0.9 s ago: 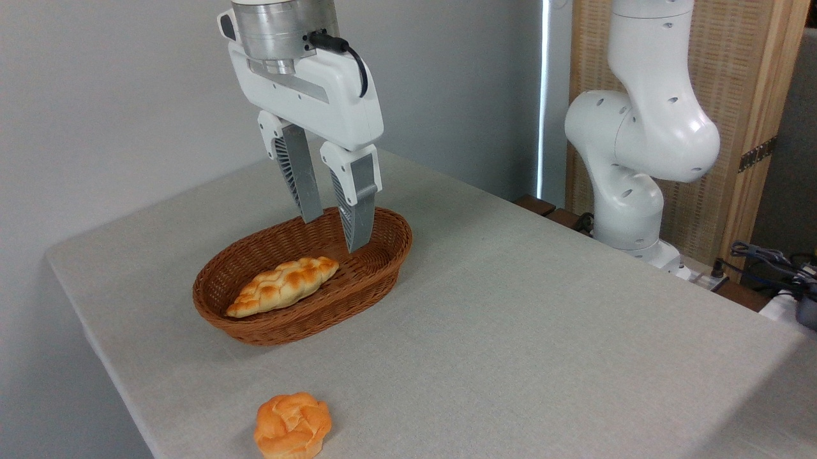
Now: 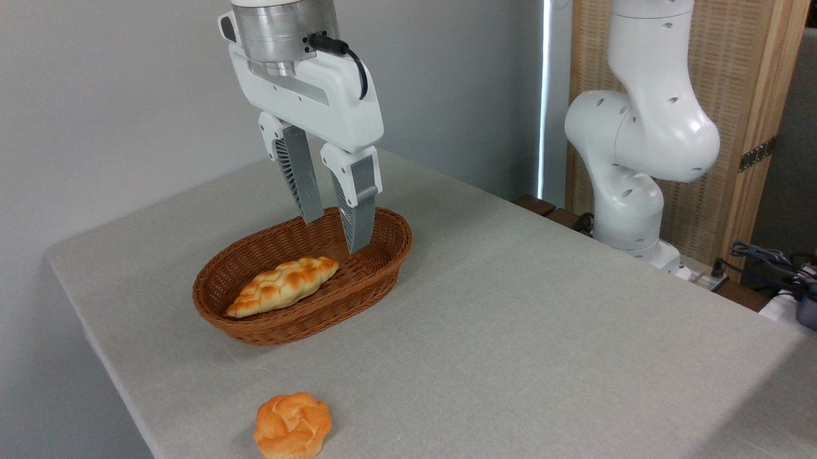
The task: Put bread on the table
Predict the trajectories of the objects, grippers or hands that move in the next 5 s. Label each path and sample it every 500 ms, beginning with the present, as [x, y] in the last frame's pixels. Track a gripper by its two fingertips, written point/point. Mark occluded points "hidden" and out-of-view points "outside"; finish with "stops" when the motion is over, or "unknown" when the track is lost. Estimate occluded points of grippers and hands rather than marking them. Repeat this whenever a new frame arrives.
long braided bread: [282, 286] [282, 286] [282, 286] [282, 286] [282, 286] [282, 286] [281, 285] [279, 284] [288, 276] [302, 262] [354, 260]
robot gripper: [313, 221]/[357, 249] [307, 225]/[347, 255] [281, 244]/[314, 272] [274, 256]/[309, 286] [271, 265]/[303, 297] [271, 269]/[301, 300] [274, 271]/[297, 298] [276, 272]/[293, 294] [284, 264]/[301, 284] [298, 249]/[317, 266] [349, 246]/[371, 265]

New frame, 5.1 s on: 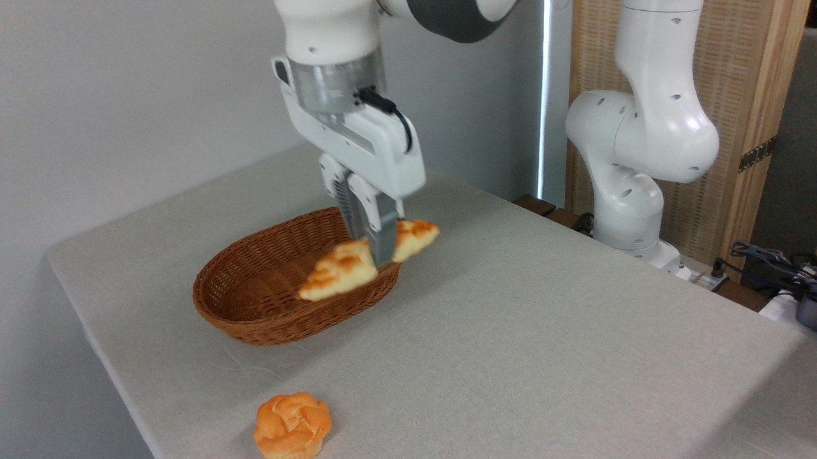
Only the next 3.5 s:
long braided bread: [366, 260] [386, 300] [400, 323] [407, 333] [412, 342] [416, 350] stops
robot gripper: [361, 246]/[384, 265] [379, 286]/[402, 306] [394, 310]/[417, 331] [386, 302]/[414, 326] [365, 281]/[401, 309] [345, 260]/[387, 292] [307, 227]/[347, 258] [296, 215]/[337, 247]

